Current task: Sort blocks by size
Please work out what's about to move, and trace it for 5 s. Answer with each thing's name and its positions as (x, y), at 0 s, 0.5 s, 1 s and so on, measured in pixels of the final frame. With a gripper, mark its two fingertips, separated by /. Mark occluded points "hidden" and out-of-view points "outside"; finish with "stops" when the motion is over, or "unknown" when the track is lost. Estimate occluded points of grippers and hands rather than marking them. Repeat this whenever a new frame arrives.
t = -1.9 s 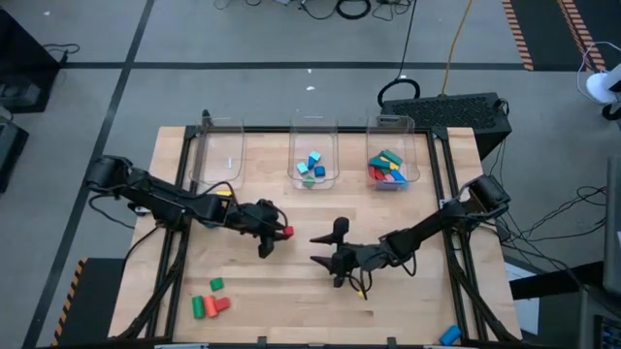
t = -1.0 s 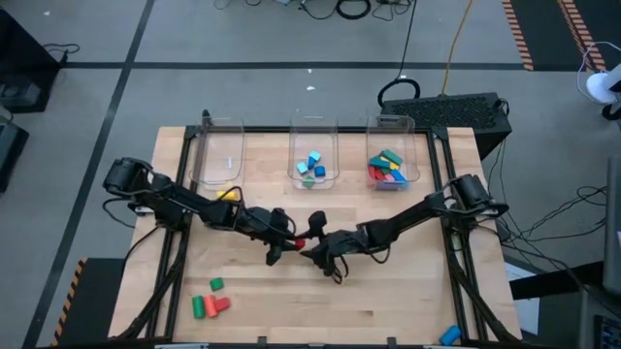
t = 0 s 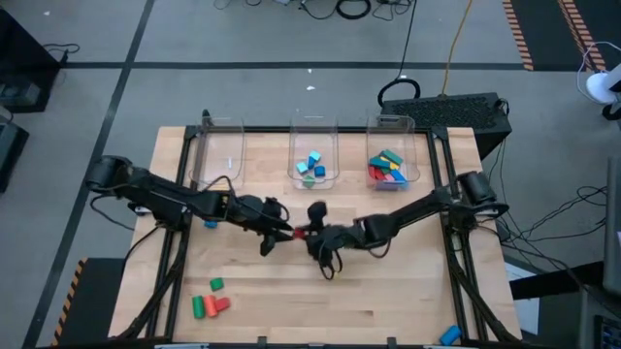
red cube: (299, 233) (306, 192) (313, 151) hidden hidden hidden hidden hidden hidden (327, 160) (325, 160)
blue cube: (211, 222) (211, 222) (211, 222) (211, 222) hidden hidden hidden hidden hidden (292, 231) (303, 225)
plain wooden cylinder: hidden hidden (253, 217) (264, 218) (276, 219) (287, 220) (300, 221) (314, 223) (327, 225) hidden (371, 231)
robot's left gripper: (293, 232)/(294, 241) (263, 210)/(267, 218) (242, 208)/(247, 215) (240, 216)/(245, 223) (221, 226)/(226, 233) (212, 219)/(215, 228) (207, 221)/(210, 230) (211, 224)/(213, 229) (253, 227)/(254, 233) (296, 231)/(296, 237) (310, 222)/(309, 229)
robot's right gripper: (297, 232)/(296, 228) (312, 162)/(313, 158) (313, 154)/(314, 150) (310, 157)/(312, 149) (314, 160)/(316, 149) (310, 173)/(310, 163) (311, 185)/(311, 174) (314, 195)/(314, 184) (325, 211)/(323, 202) (325, 235)/(323, 226) (317, 231)/(316, 222)

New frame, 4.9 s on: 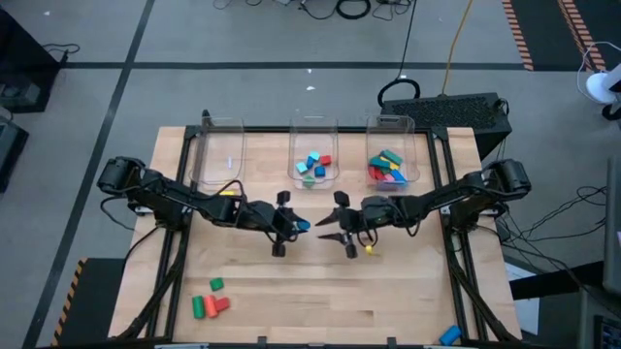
blue cube: (303, 226) (305, 221) (305, 220) (305, 218) (307, 210) (317, 164) (315, 149) (308, 151) (303, 154) (302, 155) hidden
plain wooden cylinder: (367, 231) (387, 233) (410, 234) (433, 235) (438, 236) stops
robot's left gripper: (308, 223)/(308, 230) (311, 218)/(311, 225) (311, 216)/(311, 224) (311, 215)/(311, 222) (304, 207)/(306, 221) (283, 212)/(287, 224) (275, 214)/(280, 226) (252, 220)/(258, 231) (237, 244)/(244, 256) (218, 272)/(226, 282) (218, 282)/(223, 294)
robot's right gripper: (318, 236)/(316, 226) (314, 227)/(313, 217) (305, 227)/(305, 217) (305, 220)/(305, 216) (307, 214)/(307, 210) (315, 166)/(316, 162) (314, 149)/(315, 146) (303, 151)/(305, 149) (303, 154)/(306, 146) (302, 156)/(304, 145) (293, 179)/(293, 168)

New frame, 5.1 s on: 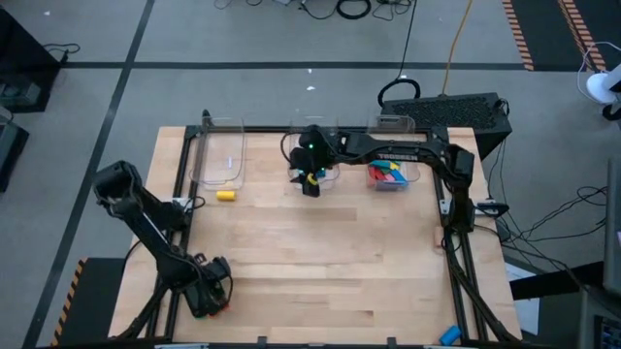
green cube: hidden hidden hidden hidden (291, 241) (296, 240) (301, 237) (301, 228) (304, 193) (309, 145) (308, 148)
robot's left gripper: (217, 284)/(222, 296) (217, 283)/(220, 290) (231, 267)/(234, 274) (253, 251)/(256, 258) (282, 245)/(284, 253) (300, 237)/(301, 245) (303, 235)/(304, 243) (303, 233)/(304, 242) (282, 224)/(285, 233) (263, 223)/(268, 232) (252, 234)/(257, 243)
robot's right gripper: (292, 179)/(292, 168) (291, 181)/(291, 170) (299, 192)/(298, 180) (322, 209)/(318, 197) (324, 223)/(319, 211) (313, 246)/(306, 236) (302, 243)/(295, 234) (299, 239)/(297, 236) (301, 204)/(300, 200) (311, 144)/(312, 141) (307, 150)/(308, 147)

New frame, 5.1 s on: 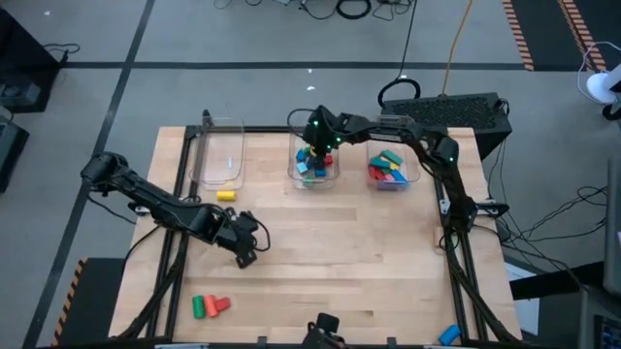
robot's left gripper: (250, 235)/(255, 245) (251, 234)/(255, 244) (245, 247)/(249, 257) (240, 281)/(243, 291) (225, 312)/(229, 322) (224, 309)/(228, 319) (222, 296)/(227, 307) (224, 290)/(230, 307) (218, 292)/(224, 309) (219, 292)/(224, 306) (221, 294)/(224, 302)
robot's right gripper: (307, 152)/(308, 149) (308, 155)/(310, 149) (305, 147)/(307, 140) (304, 167)/(305, 159) (308, 196)/(308, 187) (305, 205)/(305, 196) stops

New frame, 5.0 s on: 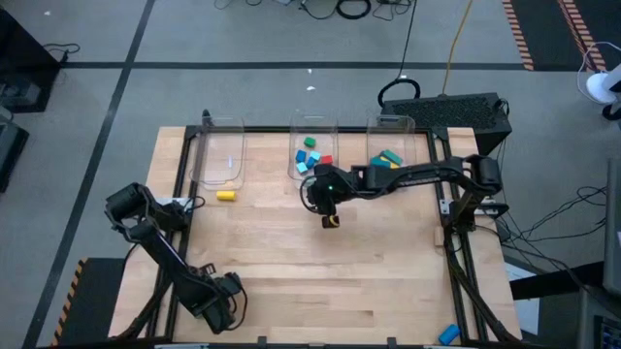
red block: hidden hidden hidden (298, 242) (308, 231) (313, 222) (312, 218) (310, 207) (308, 195) (308, 171) (310, 143)
robot's left gripper: (221, 294)/(224, 302) (239, 276)/(241, 285) (265, 257)/(265, 265) (296, 243)/(295, 251) (315, 227)/(313, 235) (318, 220)/(316, 227) (318, 215)/(316, 223) (320, 213)/(320, 221) (314, 209)/(314, 217) (298, 177)/(299, 186) (272, 171)/(276, 180)
robot's right gripper: (309, 207)/(308, 198) (316, 215)/(315, 206) (328, 226)/(327, 217) (327, 237)/(323, 229) (321, 234)/(317, 228) (316, 225)/(311, 219) (314, 220)/(311, 216) (313, 215)/(311, 212) (312, 200)/(311, 197) (311, 157)/(311, 152) (312, 145)/(313, 141)

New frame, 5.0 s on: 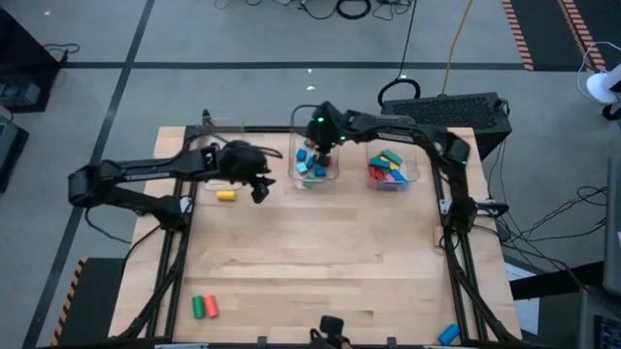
robot's left gripper: (272, 171)/(276, 180) (252, 178)/(259, 186) (245, 187)/(253, 194) (234, 194)/(241, 203) (231, 198)/(235, 208) (228, 196)/(231, 206) (225, 197)/(228, 207) (243, 214)/(245, 225) (241, 204)/(249, 211) (225, 207)/(237, 211) (210, 203)/(232, 202)
robot's right gripper: (312, 145)/(313, 141) (310, 152)/(311, 147) (307, 149)/(312, 141) (299, 160)/(301, 151) (310, 178)/(312, 168) (324, 182)/(326, 173) (338, 188)/(341, 178) (339, 192)/(341, 183) (337, 188)/(341, 179) stops

